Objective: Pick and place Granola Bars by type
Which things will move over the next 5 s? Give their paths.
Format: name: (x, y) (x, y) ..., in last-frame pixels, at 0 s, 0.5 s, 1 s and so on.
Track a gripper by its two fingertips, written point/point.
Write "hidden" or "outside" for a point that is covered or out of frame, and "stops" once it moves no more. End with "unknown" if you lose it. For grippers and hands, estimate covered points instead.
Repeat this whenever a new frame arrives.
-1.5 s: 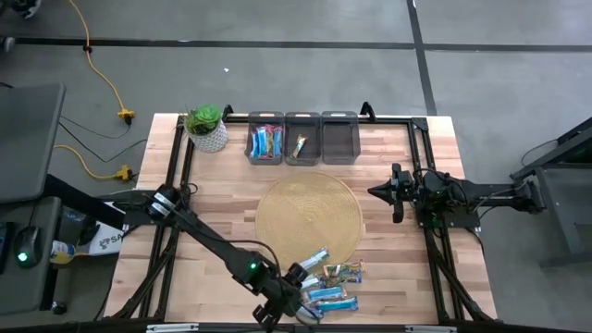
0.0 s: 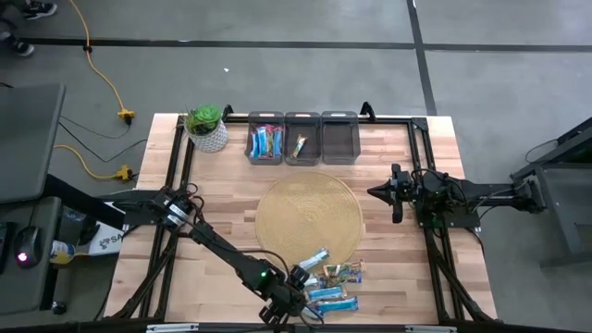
light blue and white granola bar: (306, 313) (310, 313) (313, 313) (323, 305) (358, 265) (387, 192) (384, 98) (357, 87) hidden hidden (332, 142)
robot's left gripper: (300, 297)/(291, 310) (298, 299)/(292, 307) (296, 301)/(295, 304) (313, 304)/(311, 307) (354, 285)/(351, 288) (381, 202)/(378, 205) (389, 109)/(390, 112) (353, 94)/(355, 94) (334, 122)/(336, 123) (334, 134)/(337, 135) (334, 135)/(341, 136)

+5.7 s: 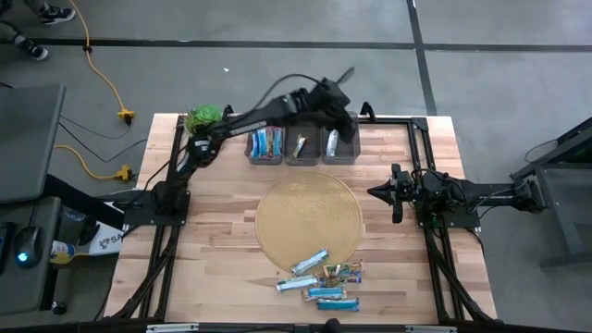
robot's left gripper: (352, 122)/(357, 127) (346, 139)/(347, 147) (337, 162)/(338, 171) (308, 172)/(311, 182) (288, 200)/(289, 208) (278, 249)/(279, 258) (284, 265)/(285, 275) (294, 278)/(296, 288) stops

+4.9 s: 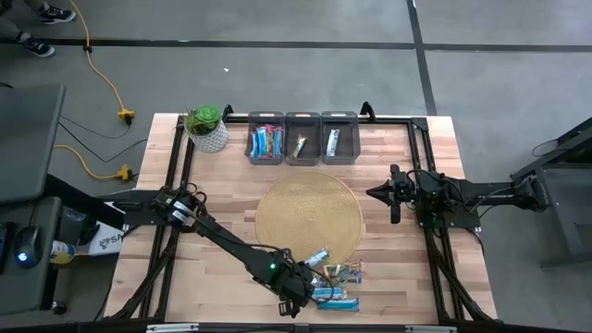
light blue and white granola bar: (298, 283) (298, 283) (298, 283) (300, 282) (310, 278) (324, 273) (338, 267) (352, 235) (331, 151) (308, 73) hidden
robot's left gripper: (292, 280)/(293, 290) (292, 277)/(294, 293) (290, 277)/(292, 293) (290, 278)/(292, 288) (289, 283)/(289, 288) (292, 283)/(293, 288) (330, 267)/(330, 273) (347, 238)/(345, 243) (336, 156)/(335, 161) (309, 78)/(314, 80) (300, 85)/(304, 85)

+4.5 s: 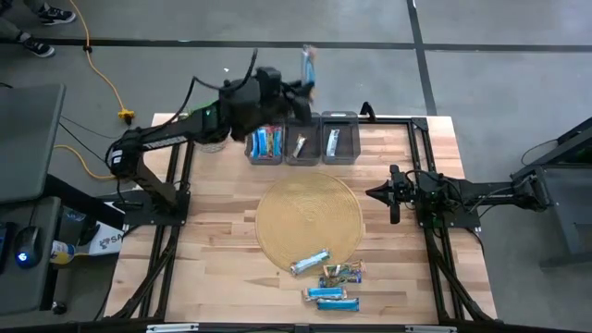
light blue and white granola bar: (308, 73) hidden hidden hidden hidden (309, 146) stops
robot's left gripper: (309, 78)/(314, 80) (300, 85)/(304, 85) (302, 125)/(306, 126) (302, 140)/(306, 140) (303, 141)/(307, 141) (302, 142)/(313, 143) (313, 128)/(322, 131) (299, 129)/(307, 136) (289, 165)/(296, 177) (299, 198)/(303, 212) (312, 226)/(318, 239)

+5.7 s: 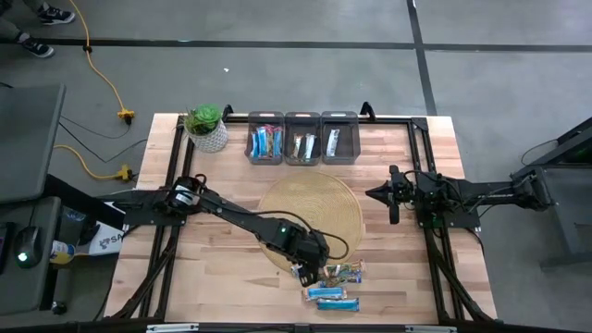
light blue and white granola bar: (310, 262) (310, 262) (310, 262) (310, 262) (311, 262) hidden (319, 230) (319, 206) (317, 182) (310, 161) (303, 139)
robot's left gripper: (307, 253)/(313, 267) (306, 252)/(311, 266) (306, 253)/(310, 267) (308, 255)/(312, 269) (308, 261)/(309, 266) (311, 256)/(311, 259) (314, 224)/(315, 228) (314, 201)/(315, 205) (323, 182)/(322, 187) (321, 102)/(322, 105) (307, 89)/(310, 89)

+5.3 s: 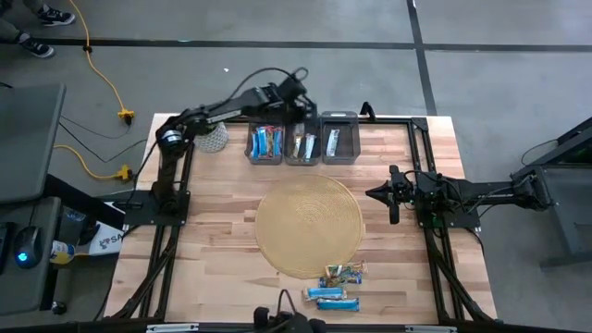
light blue and white granola bar: (299, 127) (297, 137) (298, 144) stops
robot's left gripper: (301, 119)/(304, 118) (297, 134)/(300, 134) (298, 135)/(301, 135) (303, 135)/(313, 136) (312, 124)/(319, 128) (306, 143)/(311, 152) (323, 215)/(323, 228) (347, 269)/(346, 283) (346, 279)/(344, 293) (331, 296)/(327, 309) (330, 296)/(323, 319)

